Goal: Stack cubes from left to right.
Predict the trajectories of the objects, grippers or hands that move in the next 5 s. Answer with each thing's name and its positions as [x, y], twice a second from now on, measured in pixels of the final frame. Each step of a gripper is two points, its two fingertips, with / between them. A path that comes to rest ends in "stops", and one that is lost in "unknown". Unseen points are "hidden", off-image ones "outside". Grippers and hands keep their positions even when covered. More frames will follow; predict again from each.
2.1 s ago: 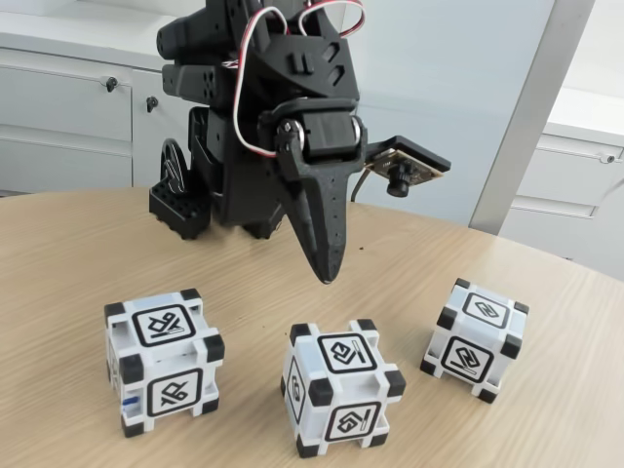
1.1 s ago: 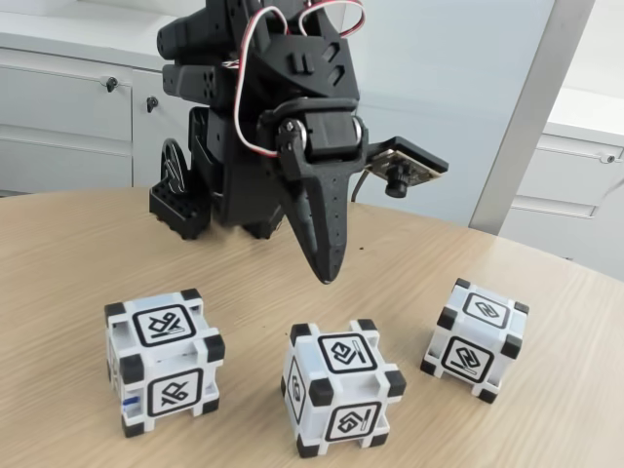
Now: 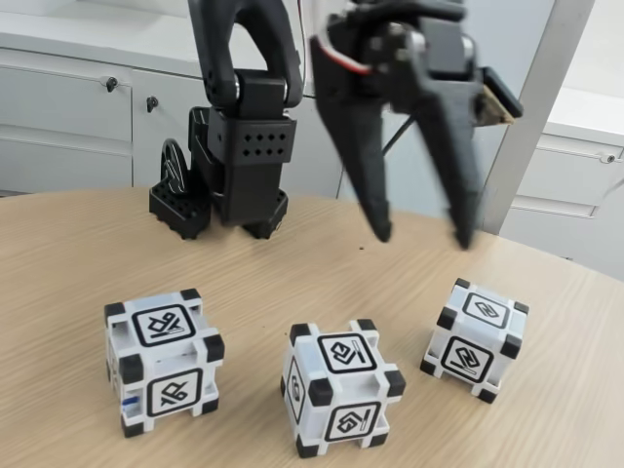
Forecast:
white cube with black corners: [475, 340] [475, 340] [475, 340] [475, 340] [475, 340] [458, 331] [461, 331] [505, 276] [494, 235] [426, 230] [359, 224]
gripper: [389, 247]/[453, 255] [436, 252]/[576, 270] [442, 274]/[577, 302] [446, 299]/[575, 336] [431, 311]/[545, 356] [421, 323]/[489, 354] [422, 322]/[483, 352] [477, 281]/[551, 297] [439, 220]/[523, 221] [397, 226]/[477, 228] [310, 233]/[370, 241]

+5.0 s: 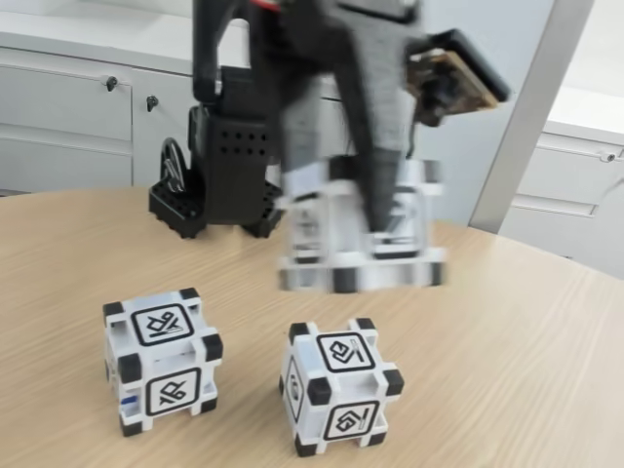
white cube with black corners: [359, 224] [295, 245] [231, 265] [183, 279] [191, 269] [189, 269] [174, 266] [164, 265] [162, 270] [159, 274] [159, 275]
gripper: [310, 233]/[370, 241] [149, 223]/[137, 232] [159, 265]/[152, 302] [159, 264]/[149, 301] [170, 249]/[165, 288] [171, 248]/[167, 288] [154, 245]/[141, 284] [151, 245]/[137, 284] [152, 238]/[123, 308] [157, 183]/[115, 217] [207, 139]/[232, 107]

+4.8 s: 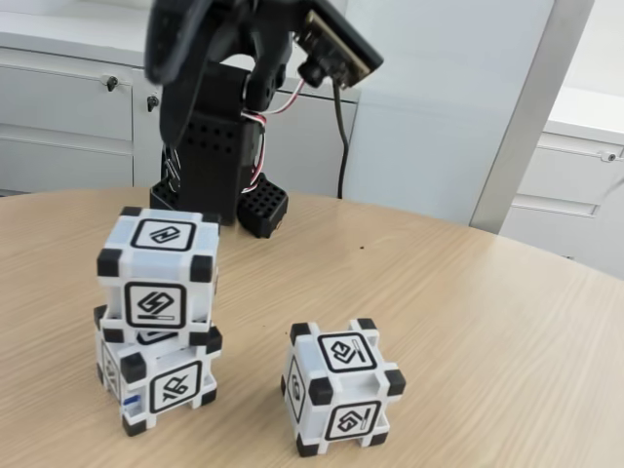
gripper: [162, 142]/[134, 117] [316, 146]/[418, 119] [377, 199]/[478, 190] [335, 251]/[393, 293] [329, 288]/[381, 346] [315, 307]/[360, 380] [335, 329]/[392, 399] [336, 331]/[394, 400] [329, 345]/[385, 425] [338, 334]/[400, 406] [344, 325]/[412, 389]

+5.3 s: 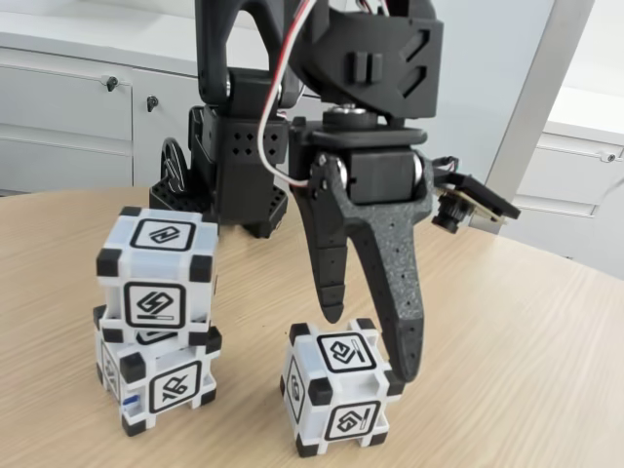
white cube with black corners: [340, 387] [340, 387] [338, 383] [340, 341] [354, 254] [368, 166] [351, 105] [287, 86] [222, 105] [146, 117] [96, 123]
gripper: [336, 325]/[398, 391] [324, 325]/[378, 394] [303, 339]/[345, 422] [303, 344]/[326, 399] [306, 336]/[330, 385] [338, 260]/[372, 277] [360, 59]/[403, 14] [320, 106]/[348, 92] [205, 143]/[186, 153] [180, 158]/[156, 180] [128, 151]/[79, 169]

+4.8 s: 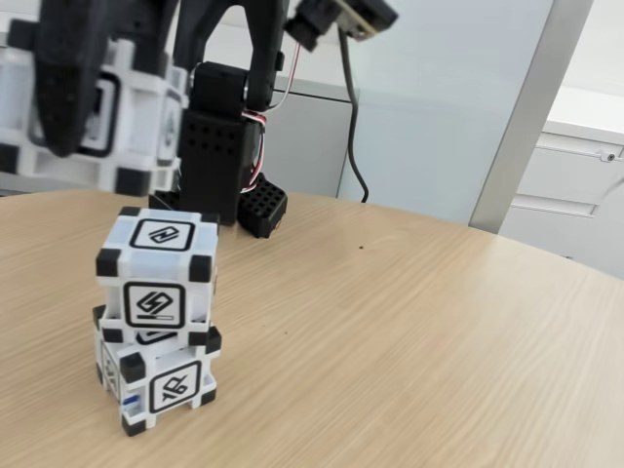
white cube with black corners: [90, 109] [104, 144] [129, 156] [137, 173] [140, 191] [142, 203] stops
gripper: [129, 151]/[79, 169] [138, 170]/[96, 200] [144, 174]/[110, 208] [160, 181]/[137, 219] [168, 192]/[150, 235] [167, 189]/[145, 250] [167, 160]/[139, 207] [168, 94]/[159, 78] [227, 8]/[227, 7] outside outside

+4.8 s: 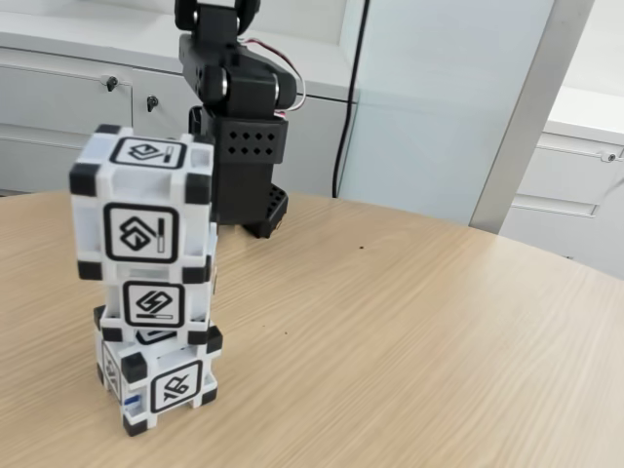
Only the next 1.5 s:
gripper: outside [329, 158]/[329, 158] [302, 293]/[302, 293] [288, 295]/[288, 295]

